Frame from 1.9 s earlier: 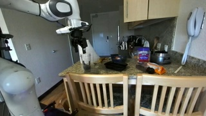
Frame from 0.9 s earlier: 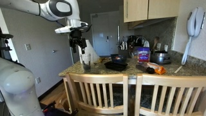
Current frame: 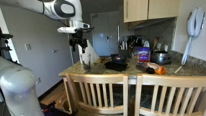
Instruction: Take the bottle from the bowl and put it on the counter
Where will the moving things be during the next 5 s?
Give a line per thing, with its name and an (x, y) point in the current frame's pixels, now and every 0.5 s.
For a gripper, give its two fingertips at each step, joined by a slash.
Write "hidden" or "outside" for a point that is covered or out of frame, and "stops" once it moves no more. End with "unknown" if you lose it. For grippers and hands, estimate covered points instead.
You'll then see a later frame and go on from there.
gripper: (84, 53)/(75, 52) (100, 43)/(93, 41) (100, 43)/(95, 41) (107, 44)/(104, 42) (118, 48)/(117, 45) (119, 49)/(117, 47) (118, 56)/(114, 55) (117, 56)/(111, 55) (113, 57)/(106, 56) (112, 57)/(104, 56) (111, 60)/(102, 59)

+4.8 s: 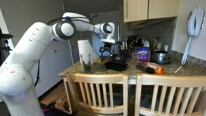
gripper: (110, 58)/(102, 57) (111, 61)/(103, 60) (116, 54)/(108, 54) (117, 54)/(109, 54) (119, 55)/(112, 55) (119, 55)/(113, 55) (120, 56)/(114, 56) (121, 59)/(115, 58) (121, 59)/(114, 59) (121, 60)/(114, 61) (121, 61)/(113, 61)

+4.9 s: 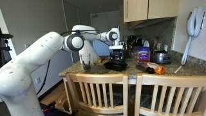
small bottle with blue cap: (117, 59) (115, 59) (114, 59) (114, 59) (114, 59) (114, 59) (114, 59) (113, 59) (114, 58) (115, 51) (113, 45)
gripper: (121, 61)/(113, 61) (120, 61)/(113, 62) (120, 61)/(112, 62) (119, 61)/(111, 62) (118, 59)/(111, 59) (117, 61)/(110, 61) (117, 61)/(110, 61) (116, 62)/(111, 62) (116, 61)/(112, 61) (118, 52)/(114, 52) (115, 46)/(111, 47)

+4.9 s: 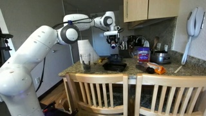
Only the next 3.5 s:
small bottle with blue cap: (113, 45) (108, 42) (107, 47) (107, 53) (105, 57) (101, 60) (100, 64) (100, 64)
gripper: (116, 47)/(112, 47) (110, 44)/(106, 44) (110, 55)/(105, 55) (109, 60)/(105, 60) (109, 58)/(104, 59) (103, 61)/(98, 61) (106, 58)/(98, 57) (108, 52)/(101, 51)

